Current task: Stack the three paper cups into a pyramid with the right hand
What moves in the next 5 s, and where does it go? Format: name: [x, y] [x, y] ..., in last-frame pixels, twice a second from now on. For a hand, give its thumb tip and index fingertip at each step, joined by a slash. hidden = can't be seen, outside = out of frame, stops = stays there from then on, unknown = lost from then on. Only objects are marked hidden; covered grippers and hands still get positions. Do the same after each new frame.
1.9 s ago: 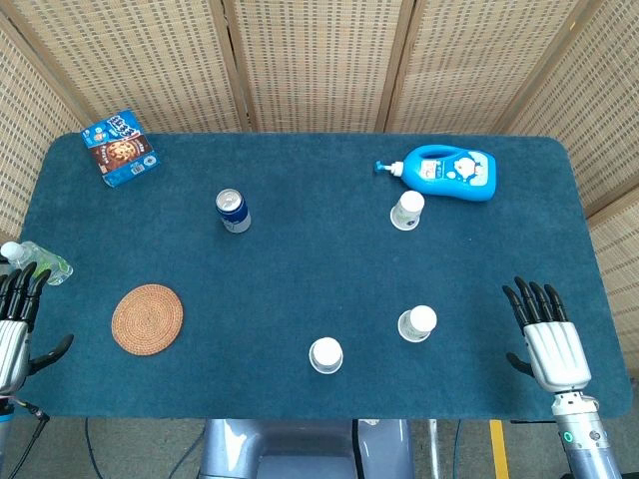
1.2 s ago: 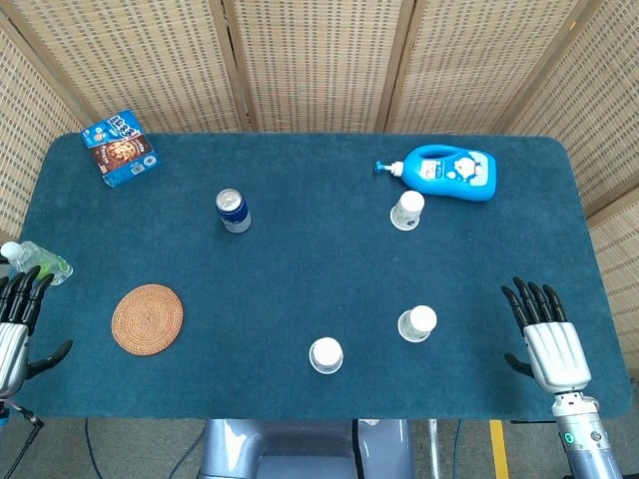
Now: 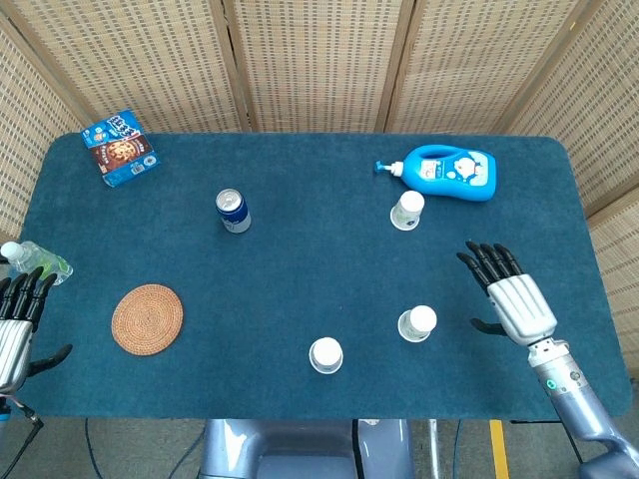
white paper cup: [326, 355] [326, 355] [326, 355] [326, 355] [326, 355] [329, 358] [333, 352] [352, 322] [369, 311] [377, 315] [382, 320]
right robot hand: [472, 320]/[458, 254] [413, 342]/[387, 297] [383, 357]/[354, 316] [359, 366]/[324, 324] [347, 370]/[315, 333] [346, 371]/[321, 341] [349, 365]/[328, 339] [367, 336]/[348, 308] [382, 326]/[365, 297] [387, 330]/[371, 301] [390, 335]/[374, 306]

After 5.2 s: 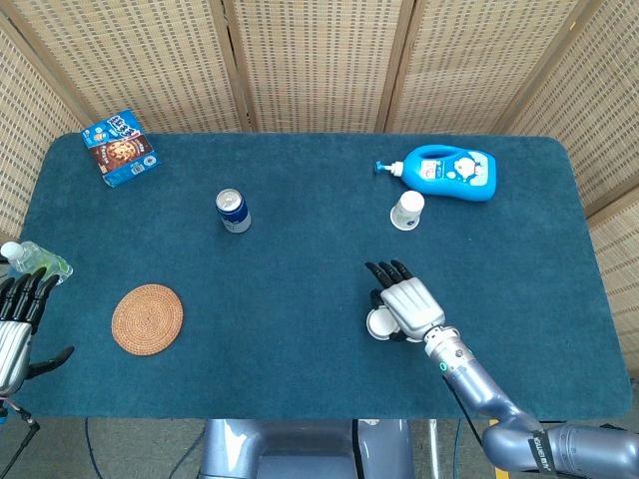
white paper cup: [407, 211] [407, 211] [407, 211] [407, 211] [407, 211] [407, 211] [407, 212] [406, 215] [404, 220] [404, 223] [395, 232]
right robot hand: [391, 336]/[375, 307] [394, 339]/[374, 304] [396, 324]/[370, 278] [410, 272]/[392, 214] [422, 236]/[411, 179] [424, 224]/[414, 172] [424, 224]/[415, 179] [423, 227]/[416, 188] [418, 227]/[414, 198] [418, 231]/[414, 203] [413, 240]/[406, 212]

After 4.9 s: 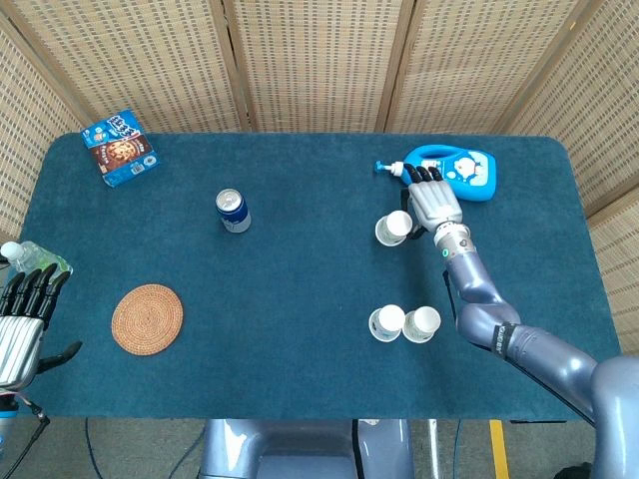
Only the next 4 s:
white paper cup: [393, 229] [407, 256] [415, 287] [414, 306] [415, 314] stops
left robot hand: [81, 342]/[69, 272] [82, 350]/[70, 279] [83, 355]/[72, 285] [82, 357]/[71, 286] [81, 356]/[69, 285] [81, 356]/[69, 285] [79, 356]/[66, 284] [75, 353]/[58, 282] [73, 354]/[55, 283]
right robot hand: [411, 237]/[404, 209] [425, 266]/[418, 236] [435, 297]/[426, 268] [433, 316]/[424, 286] [432, 323]/[423, 294] [435, 327]/[425, 297] [434, 326]/[420, 278] [473, 311]/[463, 241] [509, 339]/[510, 268]

